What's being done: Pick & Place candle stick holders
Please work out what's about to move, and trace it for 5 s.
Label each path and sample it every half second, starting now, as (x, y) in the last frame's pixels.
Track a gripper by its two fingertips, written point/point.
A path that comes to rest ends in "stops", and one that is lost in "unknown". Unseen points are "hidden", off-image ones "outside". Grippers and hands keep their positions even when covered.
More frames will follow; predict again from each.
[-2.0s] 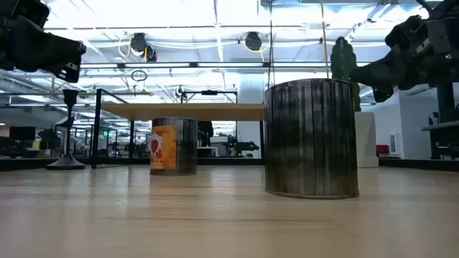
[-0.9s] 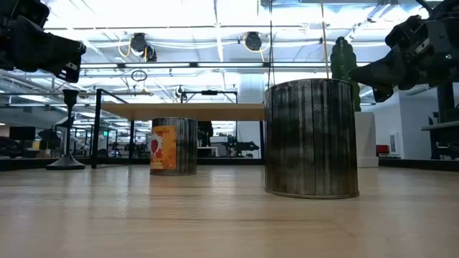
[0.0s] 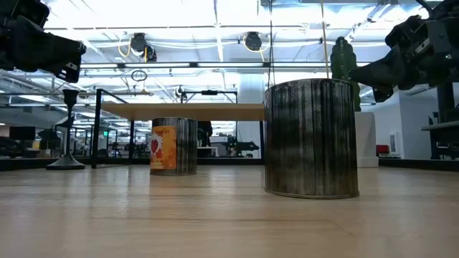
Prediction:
robot's left gripper: (84, 49)/(81, 47) (84, 49)/(81, 47) (84, 48)/(81, 47) (89, 44)/(87, 43) outside outside (109, 5)/(110, 2) (79, 40)/(81, 39) (75, 46)/(77, 45) (74, 46)/(76, 45) (70, 49)/(78, 46)

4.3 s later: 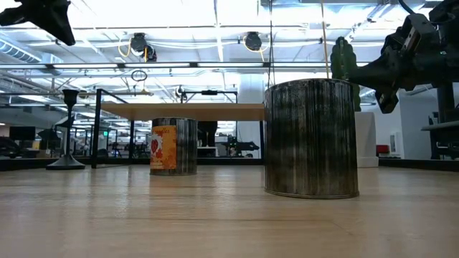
robot's left gripper: (74, 47)/(76, 46) (72, 48)/(75, 46) (69, 49)/(82, 44) (55, 59)/(74, 55) (50, 73)/(71, 74) (49, 79)/(69, 82) (41, 87)/(62, 90) (49, 88)/(69, 91) (37, 97)/(58, 101) (49, 98)/(67, 102) (57, 99)/(74, 102)

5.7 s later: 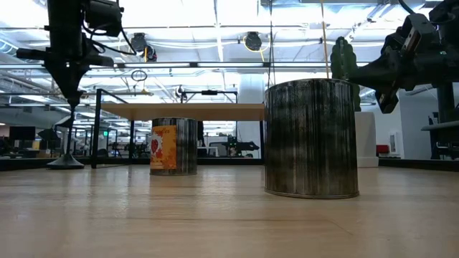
black candlestick holder: (70, 131) (64, 131) (58, 130) (56, 130) (57, 130) (61, 109) (60, 95) (73, 80) (121, 59) (145, 42) (148, 43)
robot's left gripper: (66, 100)/(68, 100) (55, 99)/(56, 100) (48, 94)/(49, 94) (52, 94)/(53, 94) (54, 93)/(55, 93) (64, 73)/(64, 73) (64, 56)/(65, 56) (64, 44)/(64, 44) (111, 23)/(111, 23) (134, 4)/(134, 4) (138, 8)/(138, 8)

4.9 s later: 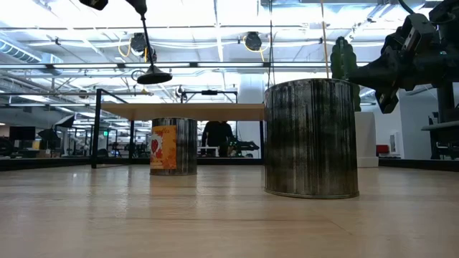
black candlestick holder: (148, 42) (148, 43) (149, 44) (149, 44) (150, 44) (162, 41) (173, 40) (188, 42) (205, 46) (210, 50) (210, 50)
robot's left gripper: (138, 7)/(138, 7) (138, 9)/(138, 9) (139, 10)/(139, 9) (139, 11)/(139, 11) (140, 11)/(140, 11) (150, 6)/(150, 6) (159, 7)/(159, 6) (167, 9)/(168, 8) (190, 11)/(190, 11) (193, 15)/(193, 14) (193, 15)/(193, 14)
robot's right gripper: (346, 84)/(346, 84) (343, 66)/(343, 67) (337, 27)/(336, 28) outside outside outside/(224, 8) outside outside/(192, 6) (187, 6)/(194, 16) (188, 9)/(195, 18) (190, 13)/(194, 20)

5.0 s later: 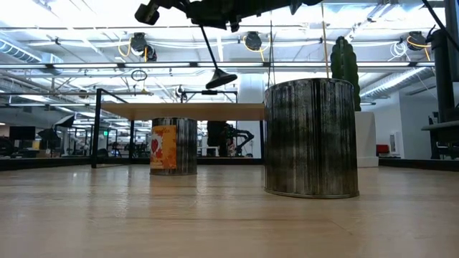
black candlestick holder: (210, 50) (211, 51) (211, 52) (214, 54) (223, 55) (237, 65) (245, 80) (246, 82) (247, 85) stops
robot's left gripper: (193, 15)/(193, 14) (194, 17)/(194, 17) (193, 21)/(196, 18) (189, 21)/(193, 15) (169, 1)/outside (157, 5)/outside stops
robot's right gripper: (190, 13)/(194, 20) (191, 16)/(193, 19) (191, 16)/(194, 20) (193, 20)/(195, 24) (208, 26)/(211, 29) (227, 42)/(231, 45) (236, 57)/(240, 59) (241, 64)/(246, 66) (240, 64)/(246, 67) (238, 64)/(247, 67) (235, 52)/(247, 59)

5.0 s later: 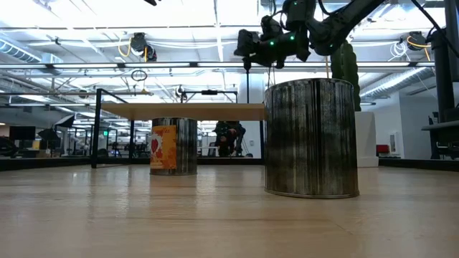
robot's left gripper: (157, 5)/(161, 0) (157, 6)/(161, 1) (159, 6)/(163, 1) (159, 5)/outside (159, 4)/outside (147, 2)/outside outside outside outside outside outside
robot's right gripper: (235, 52)/(247, 59) (243, 2)/(255, 11) outside outside outside/(272, 4) (284, 3)/(291, 18) (304, 28)/(309, 43) (318, 36)/(321, 52) (319, 41)/(322, 59) stops

